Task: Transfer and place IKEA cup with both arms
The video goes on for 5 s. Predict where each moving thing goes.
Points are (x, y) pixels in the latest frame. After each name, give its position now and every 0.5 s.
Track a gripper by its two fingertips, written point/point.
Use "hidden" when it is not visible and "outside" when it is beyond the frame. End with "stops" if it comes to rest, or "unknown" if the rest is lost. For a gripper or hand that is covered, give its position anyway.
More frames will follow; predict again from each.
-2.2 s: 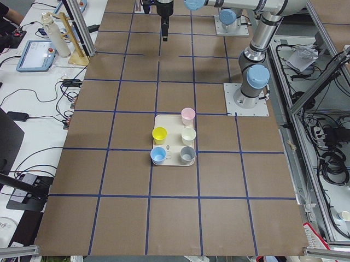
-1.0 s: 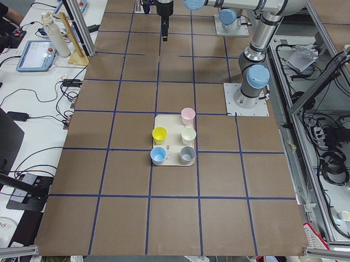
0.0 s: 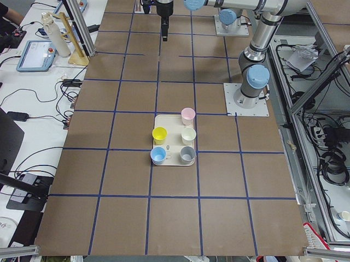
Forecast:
robot's left gripper: (165, 41)/(165, 30) (165, 41)/(165, 30) (165, 41)/(165, 30) (165, 41)/(165, 30) (165, 40)/(165, 29) (165, 40)/(165, 29) (166, 39)/(166, 27) (168, 39)/(167, 23) (169, 32)/(168, 14) (164, 23)/(163, 6) (160, 12)/outside

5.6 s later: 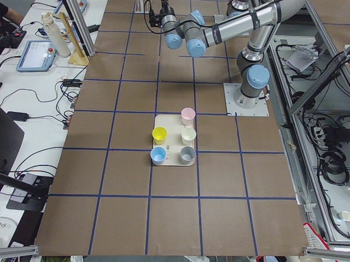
light blue cup: hidden hidden hidden hidden hidden hidden hidden (168, 25) (164, 67) (158, 96) (156, 110)
robot's left gripper: (163, 4)/outside (165, 1)/outside outside outside outside outside outside (169, 34)/(169, 33) (164, 73)/(164, 72) (155, 104)/(155, 103) (154, 120)/(154, 119)

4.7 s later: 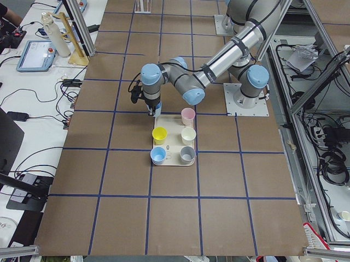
light blue cup: (155, 108) (156, 112) (158, 115) (159, 115) stops
robot's left gripper: (154, 114)/(154, 114) (155, 121)/(155, 120) (157, 121)/(157, 120) (158, 121)/(158, 120) (158, 121)/(158, 120) (159, 121)/(159, 120) (160, 121)/(160, 121) (158, 124)/(160, 113) (151, 98)/(153, 85) (151, 57)/(151, 45) (160, 38)/(161, 27)

